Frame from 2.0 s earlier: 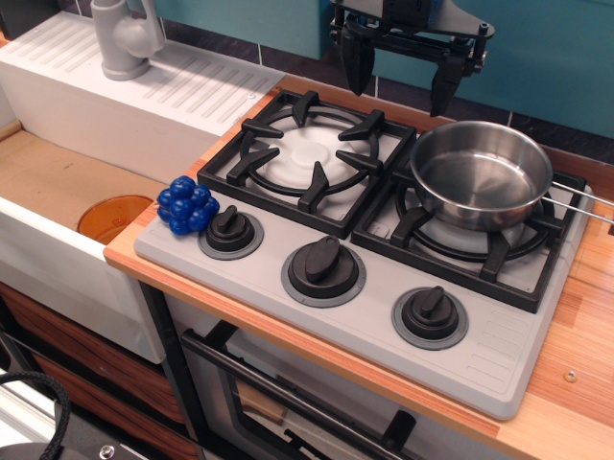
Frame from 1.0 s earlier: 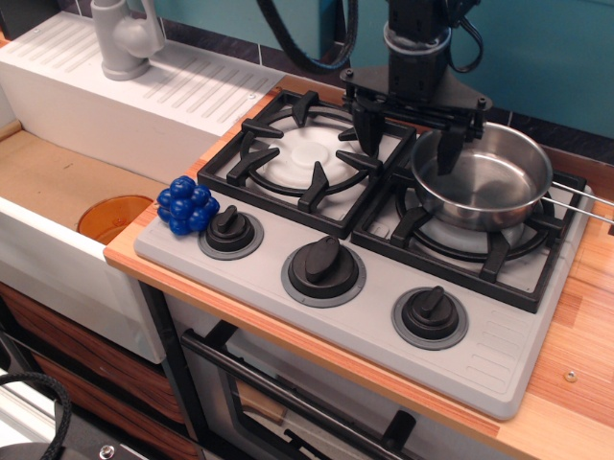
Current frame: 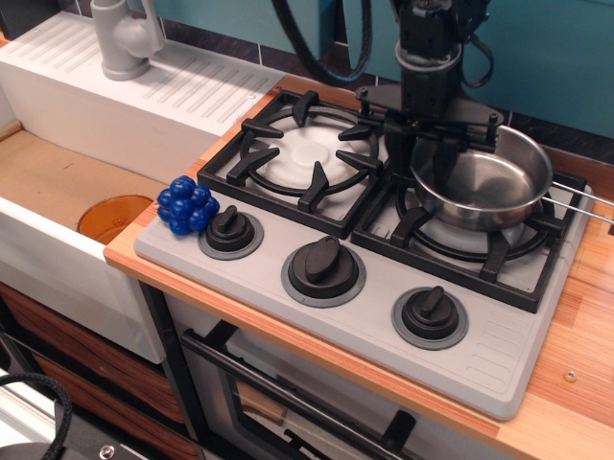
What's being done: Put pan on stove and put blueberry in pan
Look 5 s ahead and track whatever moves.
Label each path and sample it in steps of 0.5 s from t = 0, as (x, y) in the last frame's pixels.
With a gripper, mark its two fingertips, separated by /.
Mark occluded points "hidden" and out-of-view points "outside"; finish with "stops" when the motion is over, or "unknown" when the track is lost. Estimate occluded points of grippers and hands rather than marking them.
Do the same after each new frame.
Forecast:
small steel pan: (482, 175) (488, 170) (489, 159) (485, 121) (411, 89) (357, 96) (306, 100) (293, 120) (286, 125) stops
black robot gripper: (400, 173)/(439, 186) (414, 156)/(431, 161) (415, 138)/(434, 144) (409, 99)/(427, 103) (337, 68)/(353, 74) (290, 76)/(304, 81) (244, 85)/(256, 89) (233, 90)/(261, 98) (235, 82)/(293, 99) (242, 77)/(301, 94) (229, 76)/(288, 98)

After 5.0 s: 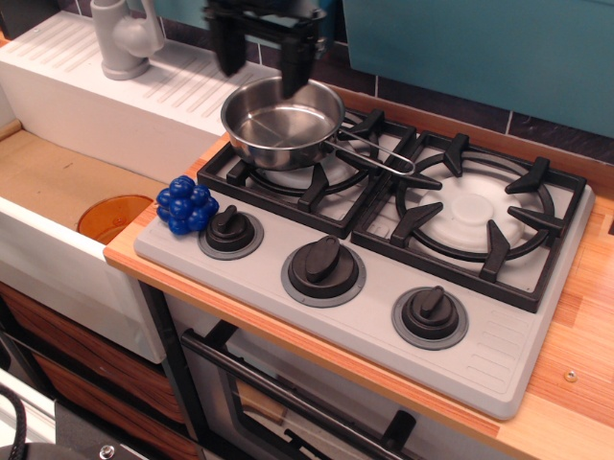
blue toy blueberry cluster: (187, 205) (187, 205) (187, 205) (187, 205) (184, 205) (175, 194) (174, 195) (186, 128) (222, 64) (268, 83) (294, 112)
black robot gripper: (229, 76)/(288, 98) (187, 93)/(249, 121) (148, 142)/(216, 173) (152, 180)/(218, 211) (141, 202)/(203, 231) (143, 201)/(197, 225) (143, 205)/(196, 226) (154, 138)/(211, 160) (188, 74)/(247, 97) (232, 80)/(293, 103) (255, 84)/(318, 110)

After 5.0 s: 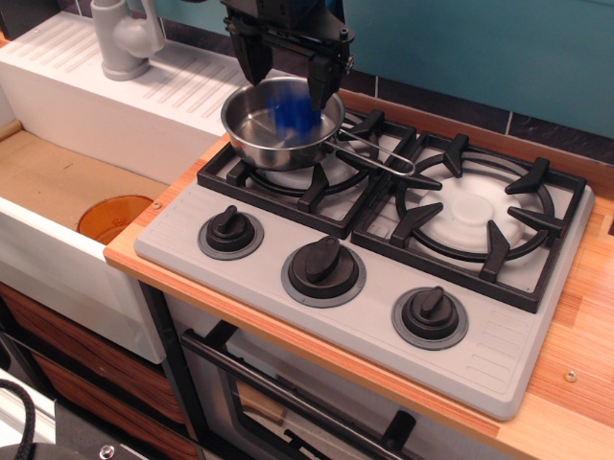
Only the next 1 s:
blue toy blueberry cluster: (294, 112) (285, 120) (277, 127)
black robot gripper: (255, 84)/(318, 110) (258, 80)/(324, 109) (260, 77)/(330, 107)

